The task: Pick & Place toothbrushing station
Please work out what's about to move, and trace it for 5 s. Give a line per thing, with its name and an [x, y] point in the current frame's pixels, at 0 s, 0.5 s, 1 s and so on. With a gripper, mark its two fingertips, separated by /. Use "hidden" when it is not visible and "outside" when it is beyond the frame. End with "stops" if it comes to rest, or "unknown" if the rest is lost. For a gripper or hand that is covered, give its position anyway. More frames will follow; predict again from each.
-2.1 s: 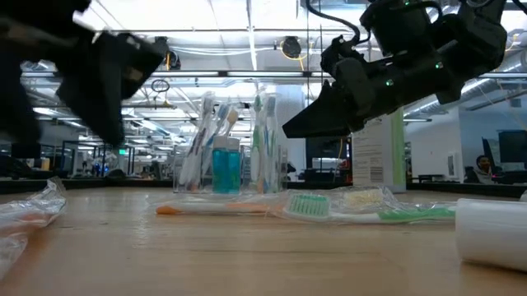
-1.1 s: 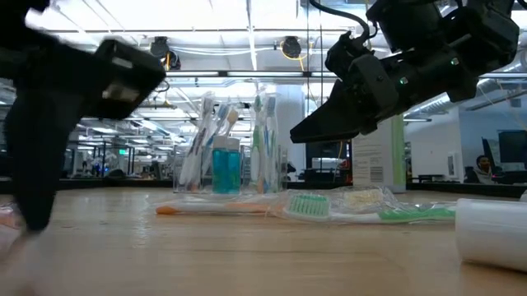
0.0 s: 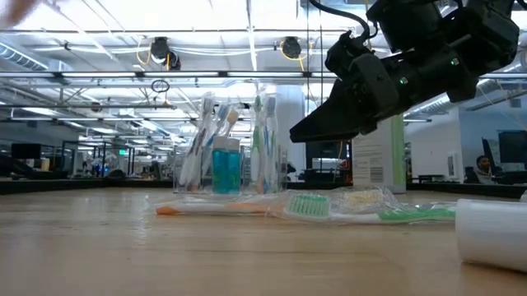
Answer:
wrapped orange toothbrush: [12, 10] [98, 26] [161, 39] [184, 51] [209, 80] [212, 113] [209, 132] [203, 137] [197, 140] [193, 142] [192, 142]
robot's left gripper: outside outside [183, 10]/[183, 10] [197, 22]/[197, 22] [220, 55]/[220, 55] [229, 90]/[229, 90] [226, 111]/[226, 111] [219, 107]/[220, 107] [205, 106]/[206, 106] [196, 121]/[196, 121] [196, 123]/[201, 124]

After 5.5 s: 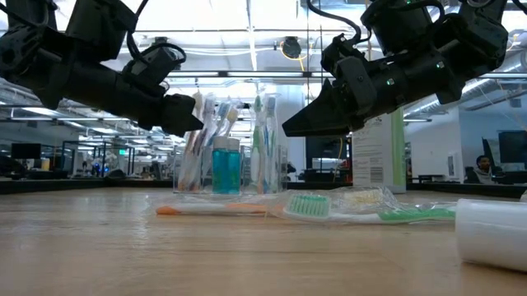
wrapped orange toothbrush: [271, 205] [271, 205] [271, 205] [271, 205] [271, 205] [271, 205] [271, 205] [267, 198] [256, 182] [245, 167] [247, 140]
robot's left gripper: [193, 122]/[203, 125] [183, 103]/[196, 107] [186, 65]/[194, 63] [197, 56]/[200, 50] [197, 56]/[200, 51] [198, 58]/[202, 53] stops
robot's right gripper: [284, 129]/[286, 134] [284, 129]/[286, 134] [283, 129]/[286, 134] [283, 129]/[286, 134] [284, 127]/[285, 134] [322, 105]/[309, 118] [361, 186]/[345, 191] [375, 192]/[356, 199] [368, 211]/[359, 212] [345, 197]/[342, 197] [323, 131]/[321, 131]

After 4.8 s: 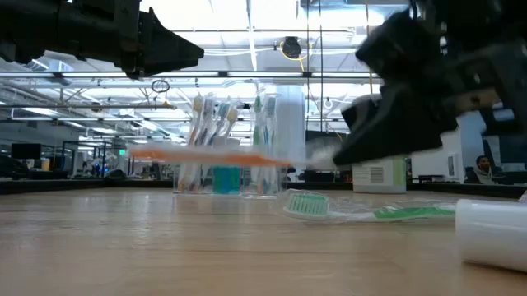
wrapped orange toothbrush: [239, 157] [259, 113] [279, 80] [292, 90] [295, 112] [273, 112] [261, 127] [256, 129] [255, 130] [256, 132] [258, 134]
robot's right gripper: [334, 161]/[331, 161] [326, 84]/[324, 82] [323, 53]/[321, 50] [331, 58]/[328, 56] [332, 72]/[329, 70] [294, 70]/[290, 66] [277, 81]/[270, 72] [266, 79]/[263, 68] [267, 62]/[270, 54] [272, 82]/[272, 82] [264, 66]/[264, 66]

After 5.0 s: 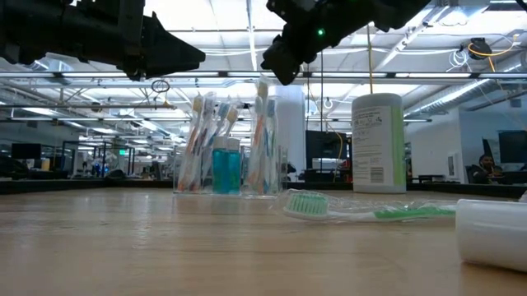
wrapped green toothbrush: [375, 210] [375, 210] [375, 210] [375, 210] [375, 210] [375, 210] [375, 210] [375, 210] [375, 210] [379, 210] [397, 209]
robot's left gripper: [200, 64]/[205, 58] [200, 64]/[205, 57] [200, 64]/[205, 57] [200, 64]/[205, 57] [200, 64]/[205, 57] [206, 50]/[205, 39] [251, 56]/[251, 43] [298, 72]/[303, 57] [291, 116]/[293, 98] [323, 175]/[332, 170] [328, 221]/[340, 228]
robot's right gripper: [264, 66]/[264, 66] [259, 85]/[259, 85] [261, 90]/[261, 90] [269, 68]/[269, 68] [279, 14]/[279, 14] [315, 7]/[315, 7] [371, 83]/[371, 83] [364, 69]/[364, 69] [351, 64]/[351, 64] [347, 64]/[347, 64] [351, 79]/[350, 79]

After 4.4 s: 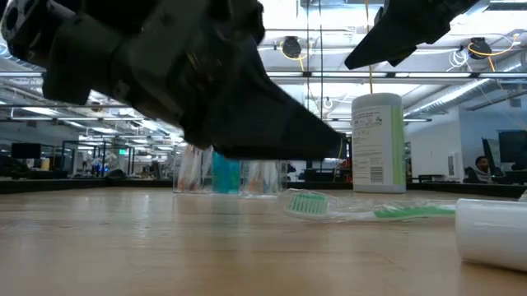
wrapped green toothbrush: [375, 210] [397, 209] [398, 210] [366, 200] [278, 107] [230, 82] [195, 80] [180, 95] [177, 104] [180, 108] [185, 112]
robot's left gripper: [321, 156]/[330, 147] [329, 220]/[341, 227] [330, 224]/[335, 228] [309, 210]/[311, 213] [220, 94]/[217, 93] [176, 51]/[172, 54] [166, 48]/[162, 52] [168, 73]/[162, 75] [165, 77]/[160, 79] [154, 81]/[149, 82] [175, 81]/[169, 84]
robot's right gripper: [347, 65]/[347, 65] [347, 70]/[347, 70] [352, 82]/[352, 82] [352, 83]/[352, 83] [358, 84]/[358, 84] [353, 67]/[353, 67] stops

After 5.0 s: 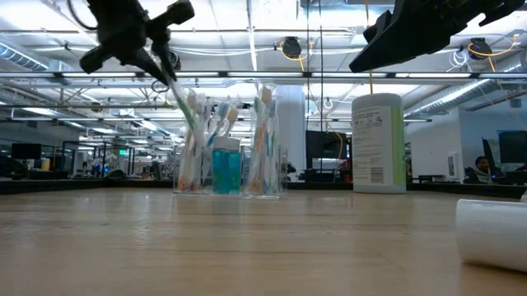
wrapped green toothbrush: [185, 112] [193, 118] [199, 125] [201, 133] [207, 138] stops
small blue mouthwash bottle with white cap: [494, 234] [494, 234] [494, 234] [494, 234] [494, 234] [494, 234] [494, 234] [494, 234] [494, 234] [490, 234] [421, 231]
robot's left gripper: [175, 81]/[169, 84] [206, 74]/[193, 86] [210, 87]/[196, 98] [212, 103]/[200, 112] [212, 111]/[202, 121] [206, 59]/[199, 67] [193, 25]/[181, 16] [200, 33]/[183, 26] [204, 28]/[187, 20] stops
robot's right gripper: [352, 68]/[352, 68] [352, 68]/[352, 68] [352, 68]/[352, 68] [352, 67]/[352, 67] [352, 67]/[352, 67] [352, 67]/[352, 67] [334, 60]/[334, 60] [308, 33]/[307, 36] outside outside outside

